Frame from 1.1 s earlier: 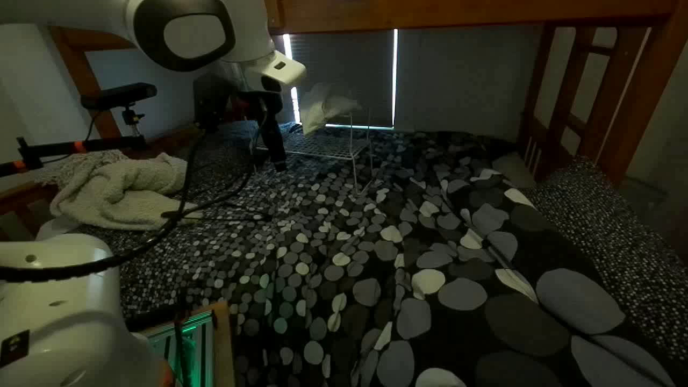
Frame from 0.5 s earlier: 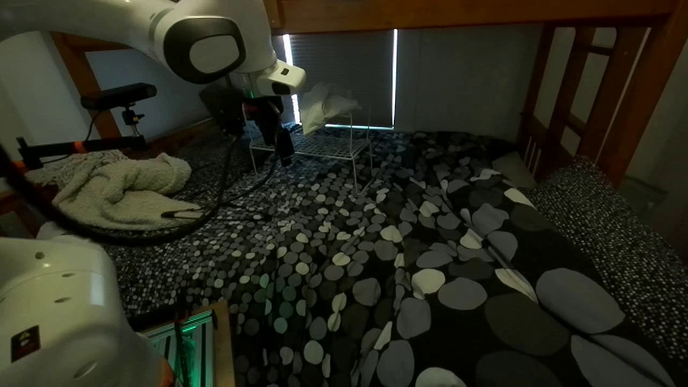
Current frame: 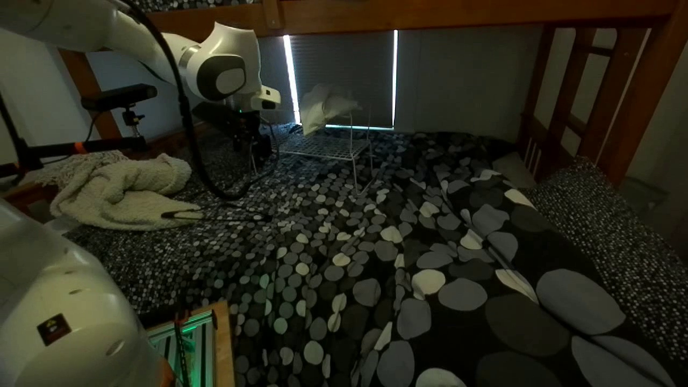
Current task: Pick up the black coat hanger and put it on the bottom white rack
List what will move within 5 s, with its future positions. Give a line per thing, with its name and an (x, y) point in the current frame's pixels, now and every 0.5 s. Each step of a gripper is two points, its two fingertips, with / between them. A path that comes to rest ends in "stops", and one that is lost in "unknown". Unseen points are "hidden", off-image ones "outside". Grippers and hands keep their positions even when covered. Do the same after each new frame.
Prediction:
black coat hanger: (218, 214) (218, 214) (218, 214) (218, 214) (218, 214) (218, 214) (218, 214) (218, 214) (218, 214) (227, 204) (241, 195)
gripper: (262, 165)/(240, 152) (259, 164)/(236, 152) (266, 168)/(239, 162) (274, 187)/(248, 187) (277, 182)/(253, 185) (270, 191)/(252, 197) (266, 202)/(253, 206) (267, 209)/(254, 214) (266, 212)/(260, 214) (268, 200)/(266, 201) (278, 183)/(276, 184)

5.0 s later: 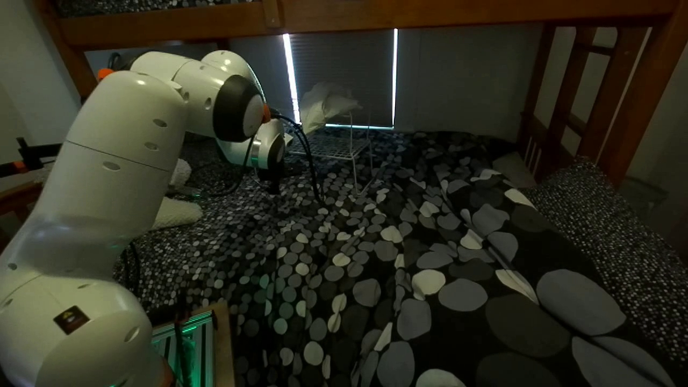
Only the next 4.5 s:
black coat hanger: (241, 195) (263, 193) (284, 183) (295, 174) (301, 162) (302, 155) (303, 153) (307, 150) stops
gripper: (278, 183)/(276, 184) (291, 187)/(288, 187) (304, 180)/(301, 179) (309, 174)/(307, 173) (307, 161)/(305, 160) (307, 158)/(305, 157) (307, 158)/(306, 157) (315, 156)/(313, 155) (321, 158)/(314, 156) (323, 152)/(309, 148)

